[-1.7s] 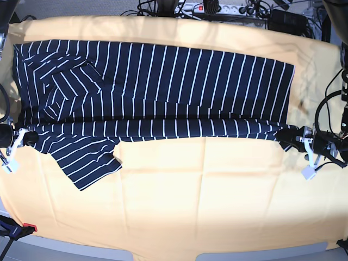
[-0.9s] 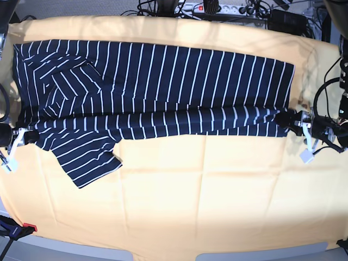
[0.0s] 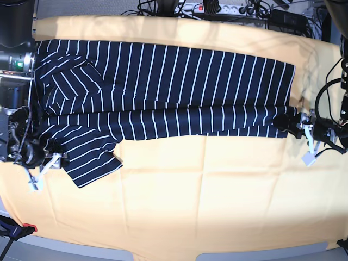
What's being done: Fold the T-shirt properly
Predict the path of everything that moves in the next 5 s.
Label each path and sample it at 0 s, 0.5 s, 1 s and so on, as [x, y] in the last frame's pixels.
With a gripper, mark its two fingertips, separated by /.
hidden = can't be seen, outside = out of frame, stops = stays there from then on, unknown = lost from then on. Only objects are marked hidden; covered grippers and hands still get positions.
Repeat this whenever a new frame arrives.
navy striped T-shirt: [145, 97] [145, 97] [145, 97] [146, 94] [149, 91] [150, 90] stops
robot's left gripper: [282, 121]/[274, 120] [282, 121]/[274, 119] [282, 121]/[274, 120] [282, 121]/[274, 120] [282, 121]/[274, 120] [285, 121]/[277, 119] [310, 124]/[302, 123] [320, 142]/[313, 142] [336, 142]/[329, 142] [334, 132]/[327, 132] [299, 113]/[292, 114]
robot's right gripper: [70, 169]/[55, 168] [83, 167]/[71, 166] [84, 172]/[82, 172] [82, 156]/[81, 156] [87, 113]/[86, 115] [75, 82]/[74, 83] [72, 69]/[71, 70] [62, 72]/[51, 84] [60, 92]/[46, 112] [58, 96]/[57, 96] [70, 87]/[70, 87]

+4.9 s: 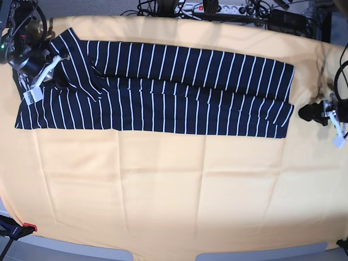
navy striped T-shirt: [150, 88] [150, 88] [150, 88] [150, 88] [150, 88] [160, 87] [178, 88] [184, 89] [185, 90] [174, 89] [160, 89]
robot's left gripper: [307, 111]/[300, 112] [280, 114]/[273, 116] [289, 108]/[282, 109] [280, 98]/[273, 97] [254, 98]/[251, 97] [269, 98]/[268, 98] [289, 106]/[288, 105] [299, 106]/[298, 106] [299, 106]/[298, 106] [277, 114]/[277, 113] [228, 92]/[227, 91]
robot's right gripper: [71, 87]/[70, 87] [70, 88]/[70, 88] [69, 98]/[68, 99] [69, 98]/[69, 99] [69, 98]/[69, 98] [69, 100]/[68, 100] [72, 102]/[71, 103] [79, 99]/[78, 100] [92, 93]/[92, 93] stops

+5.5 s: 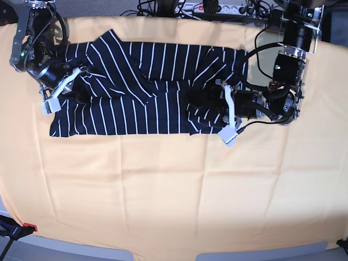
robot's left gripper: [191, 101]/[191, 100] [179, 109]/[171, 96] [213, 135]/[212, 134] [210, 109]/[210, 109] [194, 98]/[194, 98] [162, 87]/[162, 87] [204, 108]/[204, 107] [196, 97]/[196, 96] [189, 79]/[189, 79] [165, 76]/[165, 75] [203, 108]/[203, 108]
robot's right gripper: [93, 94]/[92, 94] [93, 93]/[92, 94] [93, 93]/[92, 93] [93, 93]/[92, 93] [93, 93]/[92, 93] [93, 93]/[92, 93] [93, 93]/[92, 93] [93, 93]/[92, 93] [93, 93]/[92, 93] [93, 93]/[92, 93] [93, 101]/[92, 102]

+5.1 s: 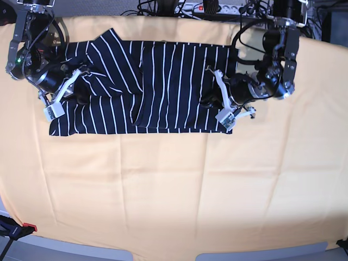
navy striped T-shirt: [141, 87] [141, 87] [141, 87] [141, 87] [133, 87] [99, 92] [92, 100] [114, 100] [130, 95] [134, 92] [134, 92]
robot's left gripper: [203, 104]/[203, 103] [212, 108]/[212, 108] [213, 108]/[213, 108] [213, 108]/[213, 108] [214, 111]/[214, 111] [221, 117]/[221, 117] [221, 116]/[221, 116] [217, 108]/[217, 108] [216, 106]/[216, 106] stops
robot's right gripper: [91, 104]/[90, 104] [52, 116]/[38, 117] [64, 88]/[57, 87] [89, 95]/[80, 96] [69, 96]/[68, 96] [29, 113]/[27, 113] [44, 133]/[42, 134] [117, 113]/[115, 115] [163, 115]/[161, 117] [168, 115]/[153, 139] [128, 116]/[113, 131]

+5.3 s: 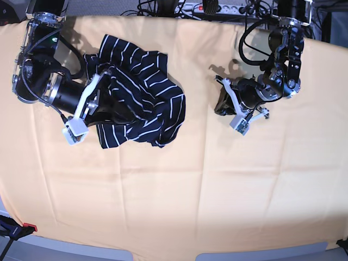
navy striped T-shirt: [134, 92] [138, 94] [142, 92] [142, 92] [142, 91] [141, 96] [145, 119] [149, 125] [149, 122] stops
robot's left gripper: [215, 105]/[215, 105] [216, 106]/[215, 106] [224, 112]/[224, 112] [180, 71]/[180, 71] [155, 54]/[154, 53] [162, 70]/[162, 70] [176, 131]/[176, 131] [205, 163]/[205, 163] [171, 136]/[170, 136] [182, 128]/[182, 128] [191, 119]/[191, 118]
robot's right gripper: [132, 121]/[131, 122] [171, 76]/[171, 77] [189, 60]/[184, 85] [132, 138]/[132, 138] [130, 145]/[129, 145] [117, 129]/[116, 130] [113, 102]/[112, 103] [91, 103]/[90, 103] [99, 105]/[98, 106] [101, 93]/[100, 94] [121, 64]/[121, 65]

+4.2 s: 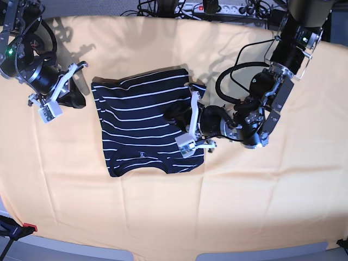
robot's left gripper: [167, 118]/[167, 117] [187, 127]/[186, 126] [190, 118]/[190, 118] [189, 115]/[189, 115] [189, 114]/[189, 114] [187, 114]/[187, 114] [187, 114]/[187, 114] [194, 109]/[194, 109] [193, 54]/[193, 53] [231, 19]/[231, 19] outside
robot's right gripper: [87, 107]/[86, 108] [109, 90]/[109, 91] [116, 71]/[115, 72] [106, 96]/[105, 97] [123, 83]/[123, 84] [116, 95]/[115, 96] [131, 80]/[131, 81] [118, 94]/[118, 95] [91, 82]/[91, 83] [54, 32]/[53, 32] outside

